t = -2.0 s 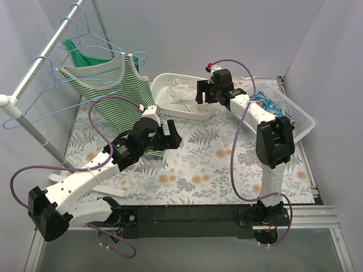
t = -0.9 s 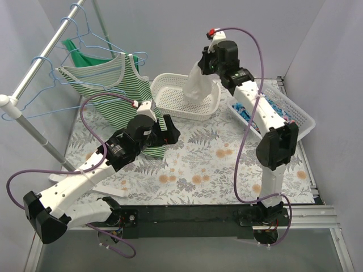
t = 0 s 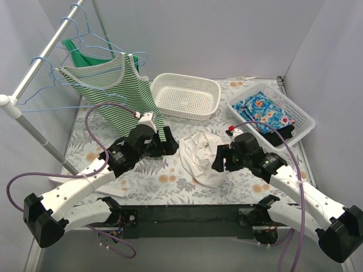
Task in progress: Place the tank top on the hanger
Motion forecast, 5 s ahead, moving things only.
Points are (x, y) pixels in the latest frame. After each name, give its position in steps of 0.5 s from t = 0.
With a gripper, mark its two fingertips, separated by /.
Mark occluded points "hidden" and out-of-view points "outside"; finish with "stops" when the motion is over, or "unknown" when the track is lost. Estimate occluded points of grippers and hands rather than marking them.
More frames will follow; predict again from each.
white tank top: (202, 158) (202, 158) (202, 158) (202, 158) (202, 158) (202, 158) (203, 159) (204, 155) (206, 133) (197, 127) (190, 134)
robot's left gripper: (158, 146)/(178, 145) (172, 145)/(188, 145) (187, 129)/(197, 132) (185, 132)/(192, 134) (186, 134)/(187, 134) (186, 130)/(187, 131) (187, 124)/(188, 125) (180, 115)/(181, 115) (176, 87)/(178, 87) (170, 128)/(172, 128) (157, 141)/(158, 140)
robot's right gripper: (212, 166)/(224, 164) (218, 151)/(223, 151) (224, 158)/(228, 160) (224, 154)/(228, 156) (222, 154)/(227, 156) (222, 156)/(225, 158) (218, 158)/(220, 158) (222, 149)/(222, 149) (225, 116)/(226, 116) (218, 150)/(224, 152) (201, 138)/(208, 139)

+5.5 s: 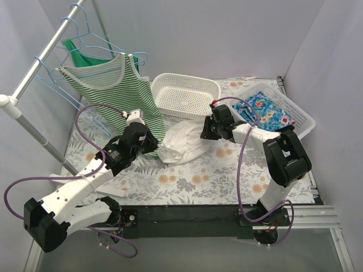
white tank top: (184, 142) (188, 134) (195, 116) (193, 151) stops
robot's left gripper: (156, 140)/(157, 140) (145, 115)/(146, 115) (146, 89)/(148, 88) (158, 154)/(165, 153) (154, 137)/(168, 140) (134, 94)/(153, 95) (74, 93)/(96, 81) (75, 107)/(99, 93) (80, 109)/(104, 95) (83, 109)/(103, 97) (84, 95)/(94, 88)
robot's right gripper: (201, 136)/(204, 137) (224, 95)/(224, 95) (237, 75)/(237, 75) (218, 141)/(226, 141) (214, 137)/(225, 137) (212, 136)/(223, 136) (209, 138)/(220, 137) (207, 138)/(217, 138) (206, 142)/(217, 141) stops

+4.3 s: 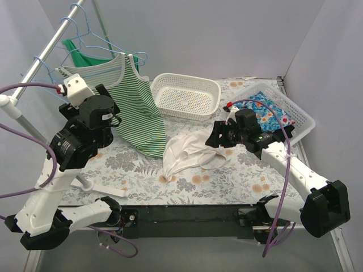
blue wire hanger: (65, 93) (66, 92) (70, 86) (75, 74) (71, 80) (85, 96) (108, 110) (151, 125) (181, 151) (187, 154) (191, 153)
robot's left gripper: (82, 110)/(104, 98) (82, 98)/(94, 90) (86, 84)/(89, 82) (87, 79)/(89, 78) (79, 87)/(81, 86) (94, 106)/(95, 106) (105, 121)/(107, 121) (151, 136)/(152, 137) (173, 156)/(173, 156) (178, 156)/(179, 157) (184, 154)/(185, 155)
robot's right gripper: (206, 143)/(216, 142) (206, 144)/(216, 143) (206, 144)/(216, 142) (206, 144)/(216, 142) (206, 144)/(216, 143) (206, 145)/(216, 144) (208, 144)/(218, 143) (218, 152)/(229, 152) (224, 162)/(232, 165) (225, 161)/(227, 162) (228, 151)/(228, 151)

